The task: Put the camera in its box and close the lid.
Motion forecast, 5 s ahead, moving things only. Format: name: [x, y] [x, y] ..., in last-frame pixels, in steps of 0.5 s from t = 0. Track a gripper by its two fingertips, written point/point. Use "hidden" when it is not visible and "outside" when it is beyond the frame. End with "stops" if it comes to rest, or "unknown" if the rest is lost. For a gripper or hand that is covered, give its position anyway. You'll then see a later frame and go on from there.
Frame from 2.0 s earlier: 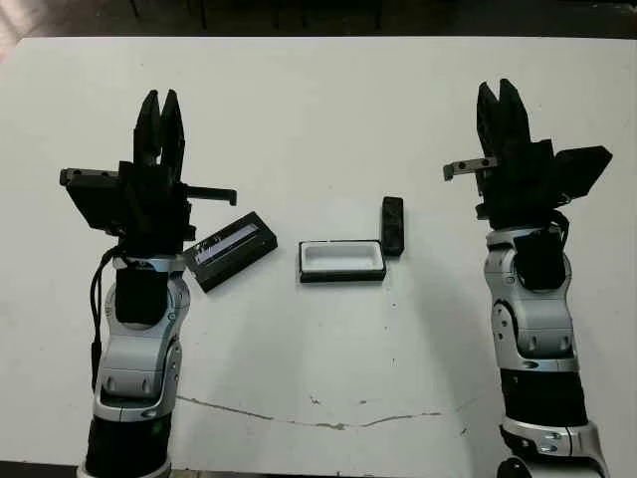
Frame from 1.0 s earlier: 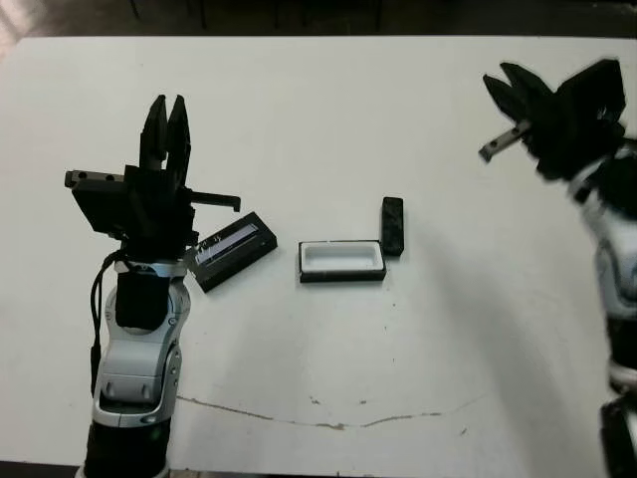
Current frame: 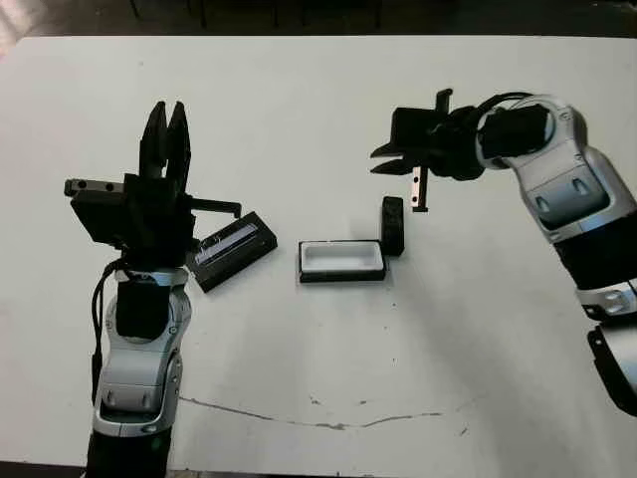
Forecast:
slim black camera: [393, 226] [393, 226] [393, 226] [398, 226] [405, 226] [411, 225] [416, 224] stops
right gripper: [370, 171]/[370, 155] [367, 196]/[367, 181] [364, 221]/[363, 207] [372, 234]/[370, 221] [386, 240]/[384, 227] [396, 246]/[394, 234] [401, 253]/[399, 240] [425, 184]/[430, 170] [452, 196]/[463, 186] [428, 223]/[474, 185] [417, 232]/[478, 186]

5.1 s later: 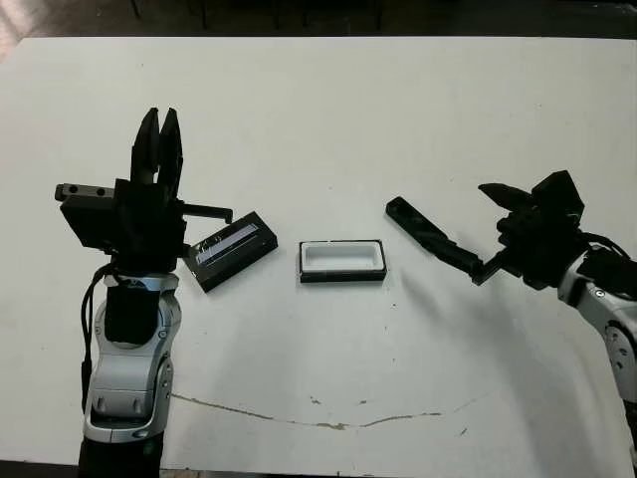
slim black camera: [416, 224] [416, 224] [416, 224] [416, 224] [415, 215] [413, 200] [412, 185] [391, 166] [367, 182] [349, 225] [352, 241]
right gripper: [415, 233]/[479, 186] [401, 240]/[460, 194] [394, 248]/[450, 207] [394, 250]/[445, 214] [399, 241]/[440, 210] [404, 224]/[435, 197] [409, 207]/[431, 185] [398, 188]/[412, 161] [379, 202]/[387, 171] [363, 240]/[363, 208] [367, 256]/[365, 225]

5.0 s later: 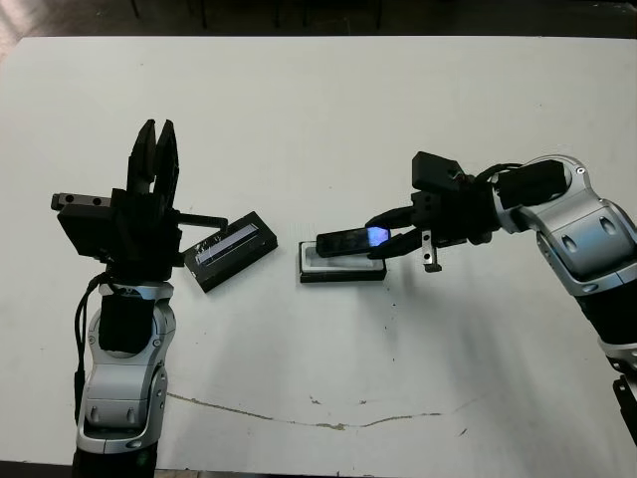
slim black camera: [352, 241] [351, 254] [344, 257] stops
right gripper: [367, 256]/[365, 225] [367, 268]/[363, 237] [364, 272]/[359, 242] [356, 270]/[351, 241] [349, 260]/[348, 216] [357, 230]/[371, 189] [365, 201]/[393, 162] [368, 193]/[399, 159] [361, 219]/[383, 194] [355, 244]/[366, 229] [379, 225]/[389, 213]

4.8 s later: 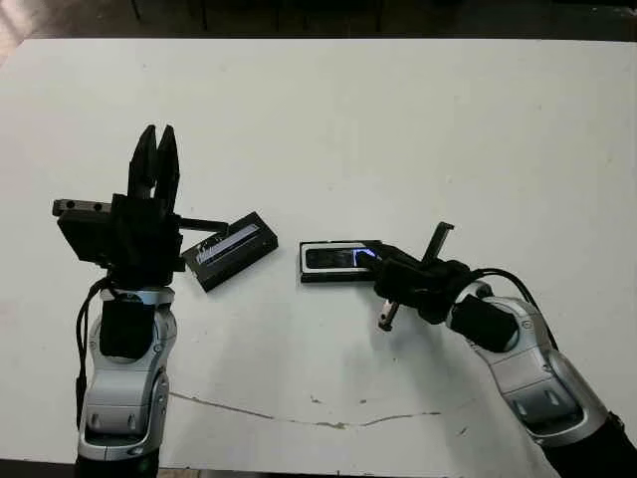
left gripper: [151, 124]/[169, 125] [141, 126]/[161, 130] [139, 150]/[173, 173] [168, 173]/[214, 236] [188, 186]/[232, 253] [199, 202]/[236, 271] [202, 215]/[234, 282] [194, 229]/[228, 291] [200, 242]/[229, 291] [199, 247]/[228, 286] [194, 246]/[228, 276]
right gripper: [356, 254]/[363, 243] [414, 187]/[428, 176] [466, 153]/[481, 144] [461, 150]/[476, 141] [453, 159]/[468, 150] [451, 163]/[465, 154] [448, 166]/[462, 158] [448, 167]/[462, 159] stops

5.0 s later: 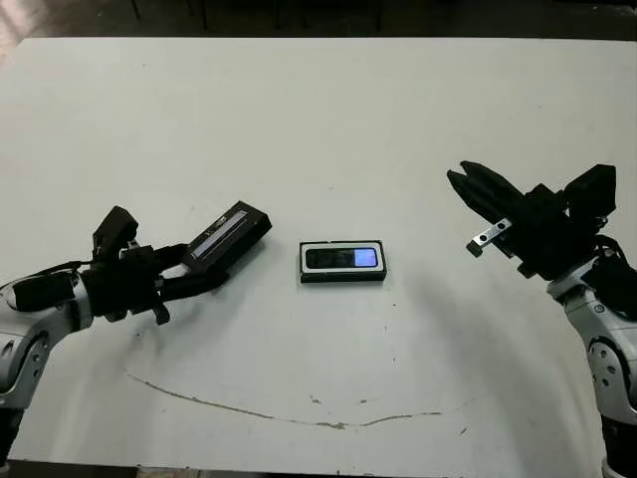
black box lid: [225, 242] [274, 207] [304, 230] [313, 239] [320, 247] [328, 249] [341, 251] [349, 257] [352, 259] [346, 259] [341, 259]
left gripper: [194, 246]/[228, 276] [237, 203]/[267, 249] [274, 218]/[292, 267] [281, 230]/[296, 280] [287, 239]/[297, 290] [295, 237]/[303, 288] [307, 237]/[313, 289] [317, 236]/[319, 288] [321, 236]/[320, 288] [319, 226]/[315, 288] [284, 201]/[276, 279]

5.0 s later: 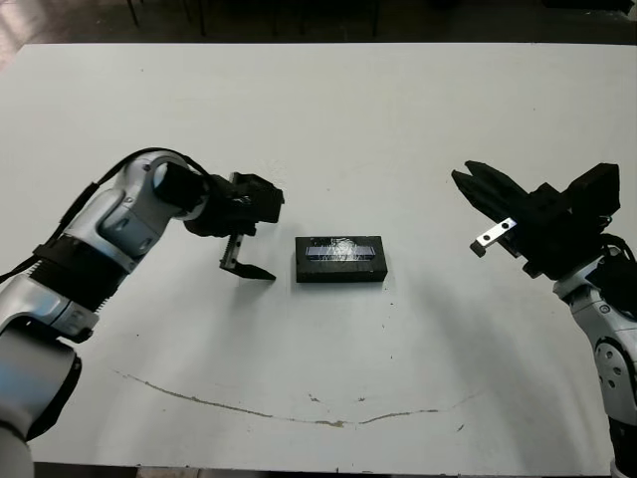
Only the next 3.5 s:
left gripper: [284, 201]/[276, 279] [222, 190]/[235, 267] [228, 145]/[272, 169] [294, 185]/[317, 193] [330, 226]/[344, 229] [338, 244]/[352, 249] [307, 208]/[320, 212] [263, 159]/[277, 160]

